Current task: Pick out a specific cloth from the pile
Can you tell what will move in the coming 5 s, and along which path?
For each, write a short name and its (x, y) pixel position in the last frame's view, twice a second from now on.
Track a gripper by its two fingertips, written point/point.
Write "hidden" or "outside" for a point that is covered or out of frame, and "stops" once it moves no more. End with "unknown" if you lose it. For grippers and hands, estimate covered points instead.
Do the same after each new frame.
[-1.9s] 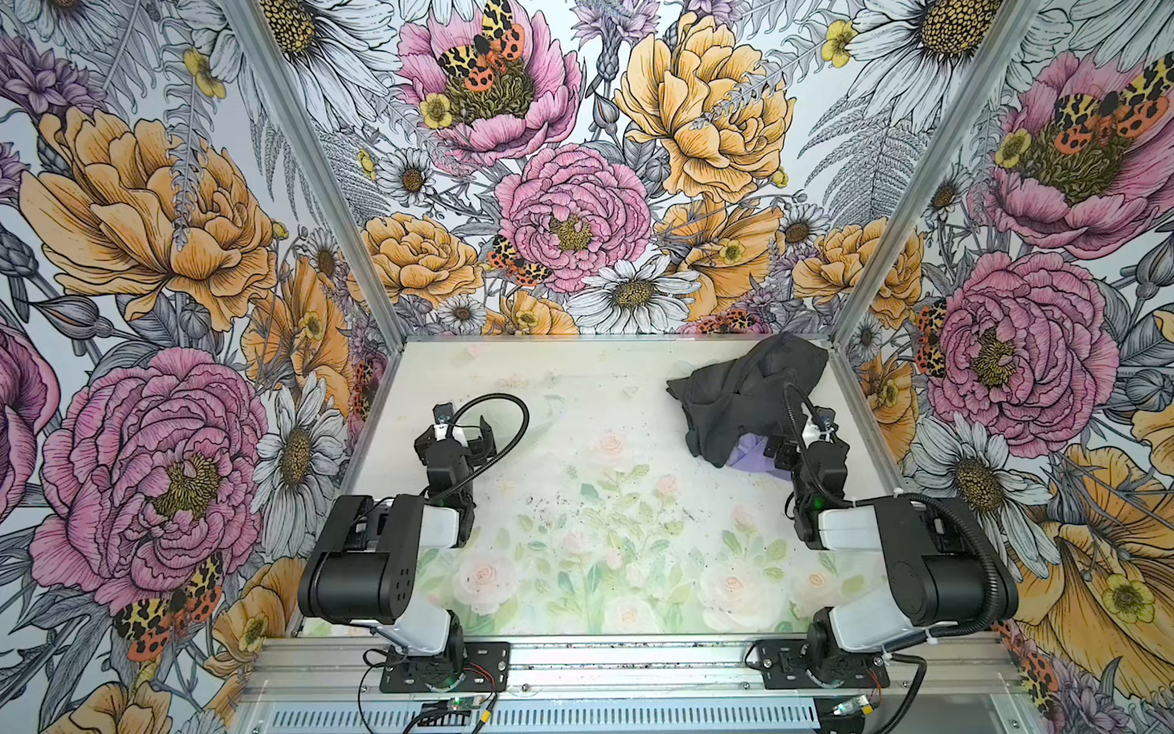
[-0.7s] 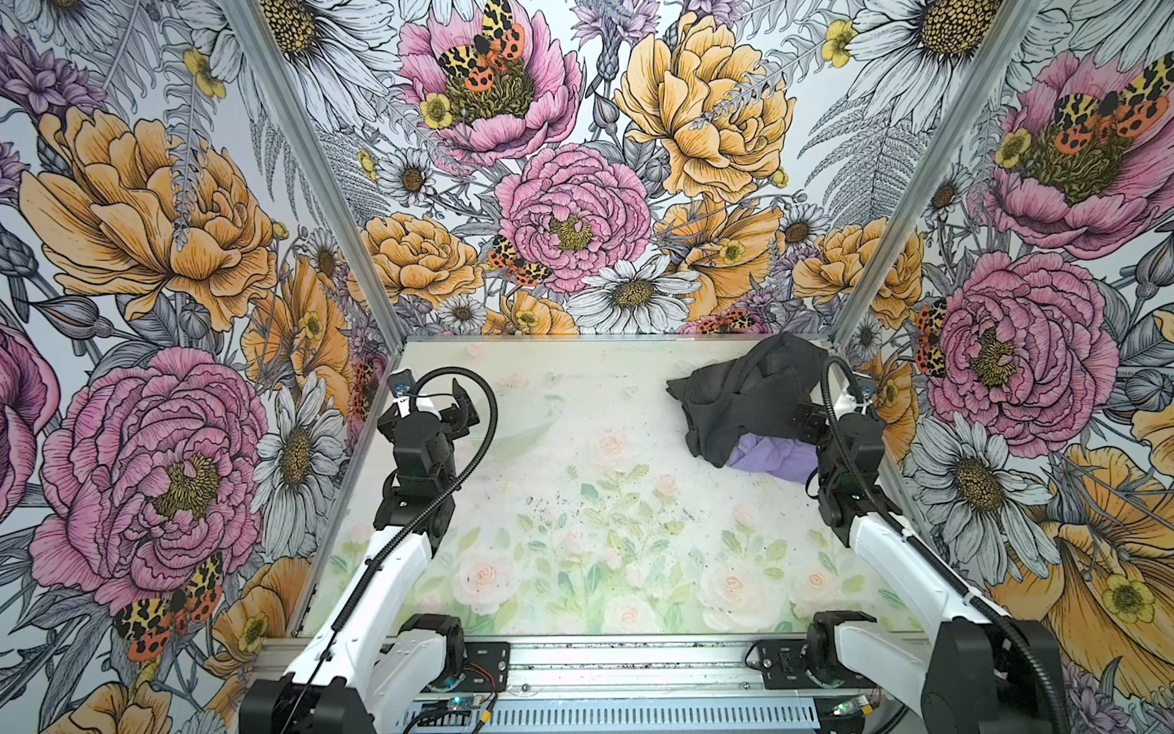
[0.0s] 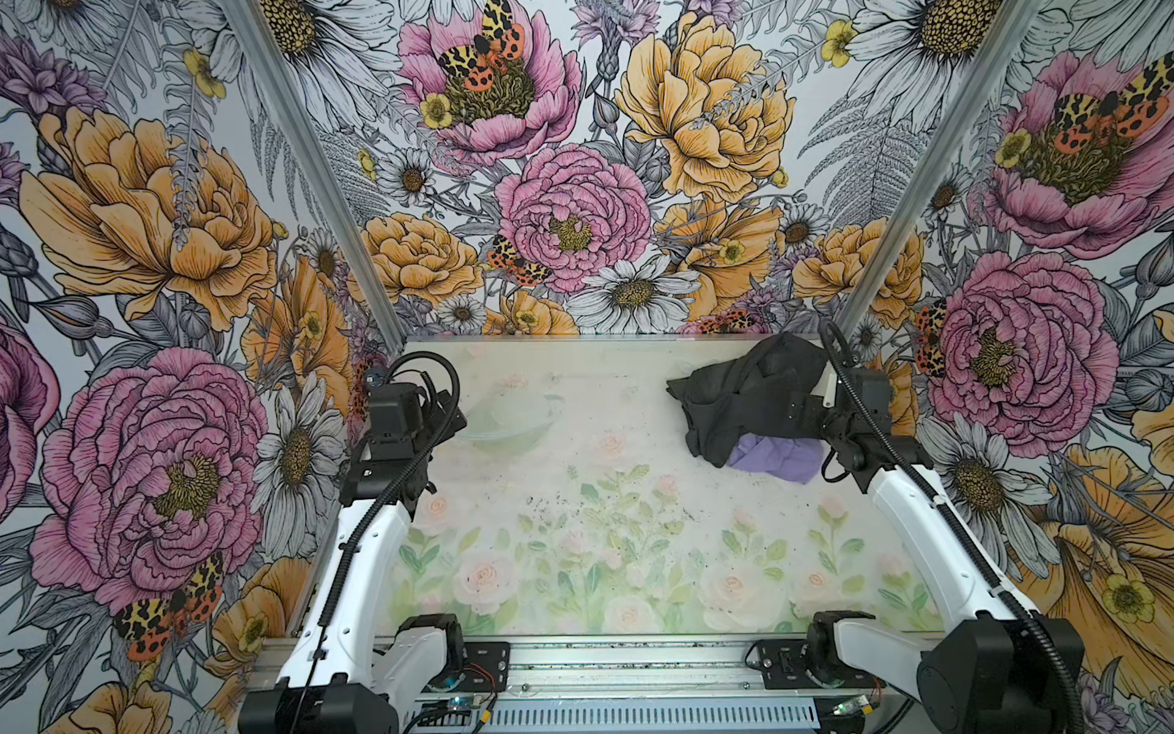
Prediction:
purple cloth: (774, 440) (774, 440) (774, 440) (774, 440) (774, 440) (774, 440) (776, 439) (778, 435) (780, 429) (782, 418) (783, 408)
robot's left gripper: (400, 426)/(449, 400) (492, 451)/(541, 438) (507, 438)/(557, 434) (505, 428)/(556, 424) (504, 427)/(555, 424) (505, 420)/(556, 416) (510, 410)/(561, 405) (512, 401)/(563, 397) (517, 394)/(568, 390) (525, 387)/(575, 385) (531, 377)/(580, 376)
robot's right gripper: (792, 403)/(847, 411) (764, 424)/(801, 444) (758, 451)/(783, 473) (762, 447)/(783, 468) (769, 453)/(772, 456) (776, 440)/(776, 441) (780, 422)/(781, 423) (783, 399)/(784, 400) (785, 375)/(786, 376) (783, 349)/(783, 350) (789, 325)/(790, 326)

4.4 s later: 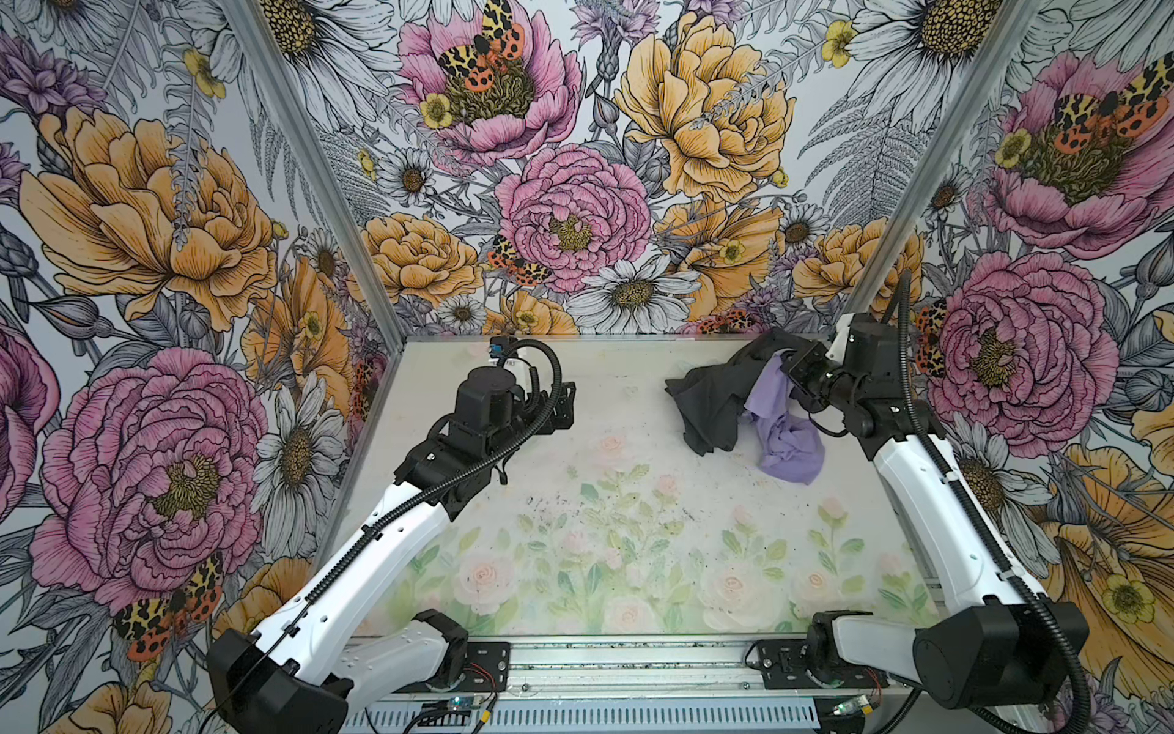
purple cloth: (781, 420) (783, 410) (768, 407) (746, 407) (706, 402) (700, 396) (694, 397) (691, 405) (689, 406) (680, 396) (665, 379)
dark grey cloth: (743, 387) (743, 389) (743, 390) (743, 391) (739, 402) (734, 407) (732, 411) (731, 417) (729, 418) (726, 419) (716, 428)
robot's left gripper: (524, 389)/(573, 387) (530, 378)/(580, 378) (534, 373)/(583, 373) (536, 360)/(586, 362) (548, 352)/(596, 359) (585, 359)/(627, 371) (663, 366)/(698, 388) (702, 368)/(703, 369) (700, 350)/(701, 351) (693, 327)/(695, 327) (681, 300)/(682, 301)
robot's right gripper: (783, 355)/(784, 356) (788, 330)/(789, 331) (789, 305)/(790, 305) (759, 285)/(760, 286) (735, 275)/(737, 275) (737, 263)/(739, 263) (731, 270)/(732, 270) (724, 289)/(725, 289) (742, 305)/(756, 308) (734, 310)/(773, 320) (750, 309)/(794, 322)

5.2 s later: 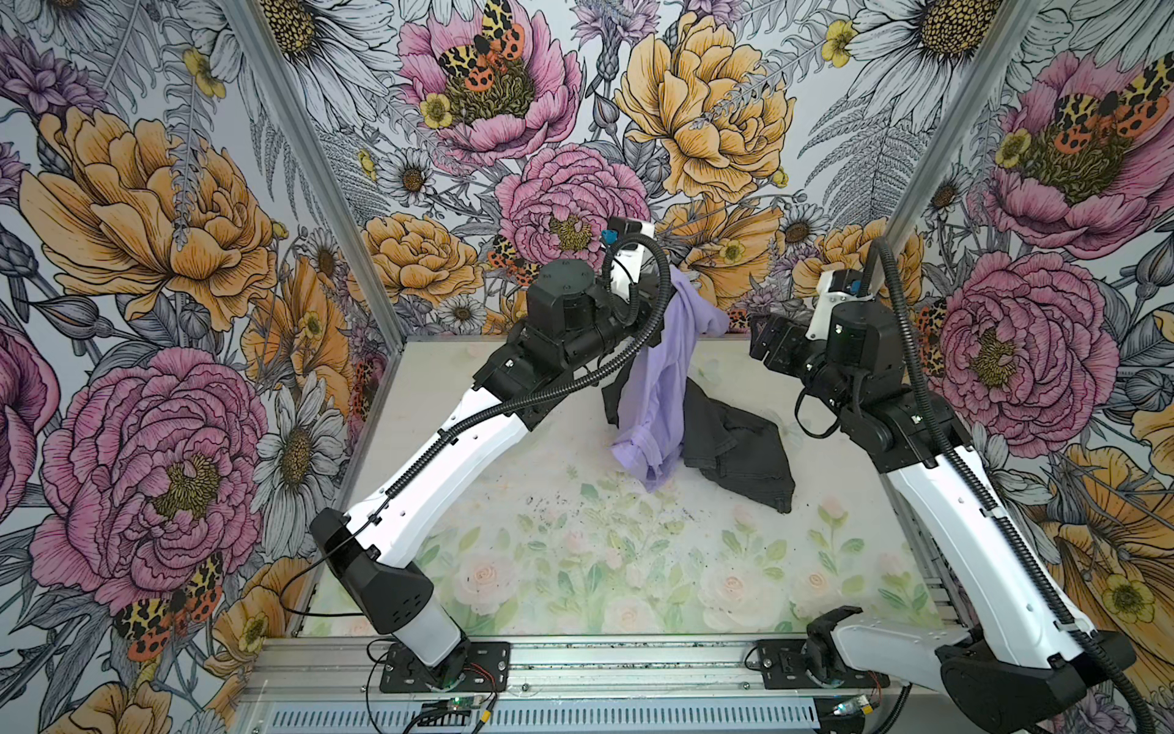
purple cloth: (658, 371) (637, 356) (626, 342) (582, 332) (537, 344) (496, 352) (473, 380) (475, 412) (481, 440) (481, 449) (479, 450)
robot's left gripper: (677, 278)/(679, 278) (665, 229)/(667, 230) (628, 221)/(630, 222) (553, 199)/(555, 200) (504, 222)/(506, 222) (455, 233)/(457, 234) (431, 259)/(433, 259) (447, 327)/(449, 327) (451, 374)/(452, 373) (438, 410)/(458, 405) (409, 392)/(453, 377)
robot's right gripper: (755, 319)/(798, 332) (756, 332)/(799, 347) (752, 332)/(797, 347) (743, 335)/(790, 349) (728, 342)/(776, 351) (719, 339)/(767, 344) (709, 335)/(757, 338) (708, 335)/(756, 338) (704, 338)/(751, 340) (700, 360)/(747, 362) (702, 368)/(749, 371)

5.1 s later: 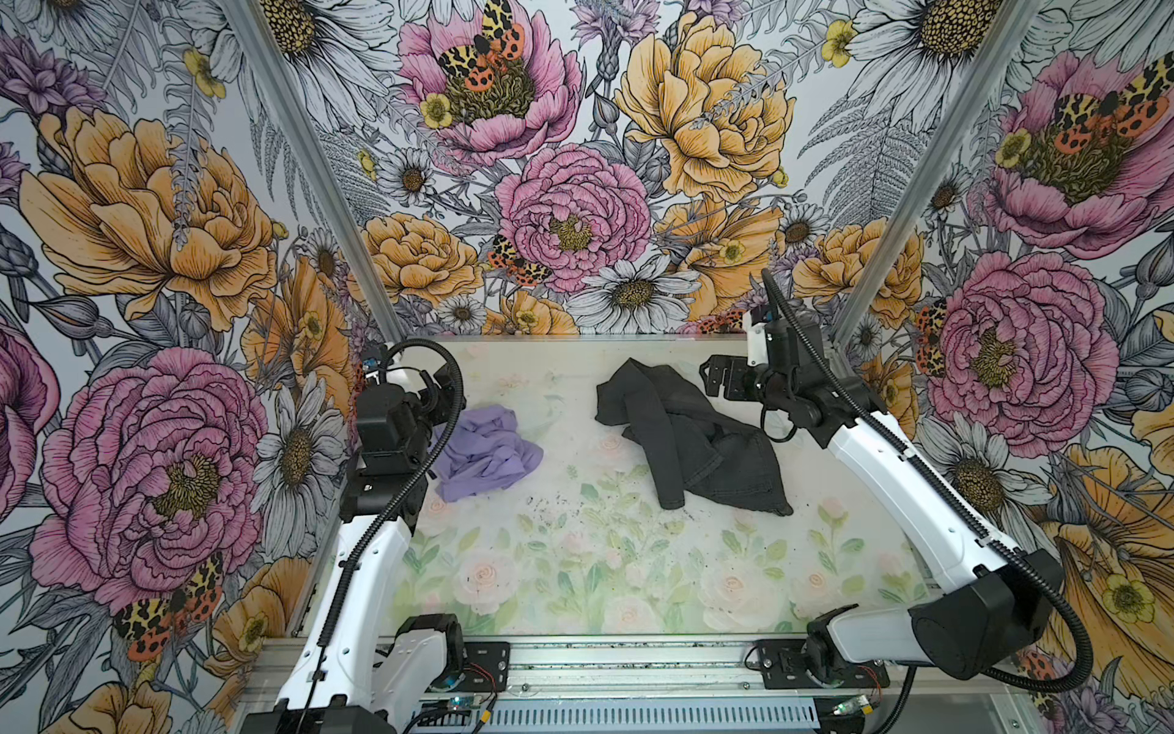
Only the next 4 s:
robot's left gripper: (404, 384)/(449, 368) (409, 375)/(453, 355) (413, 408)/(458, 387) (398, 425)/(447, 405) (398, 444)/(446, 424) (410, 444)/(455, 426) (434, 434)/(480, 424) stops
robot's right gripper: (702, 369)/(749, 371) (701, 369)/(747, 373) (709, 379)/(757, 382) (743, 401)/(794, 407) (768, 439)/(818, 445) (761, 427)/(809, 433) stops

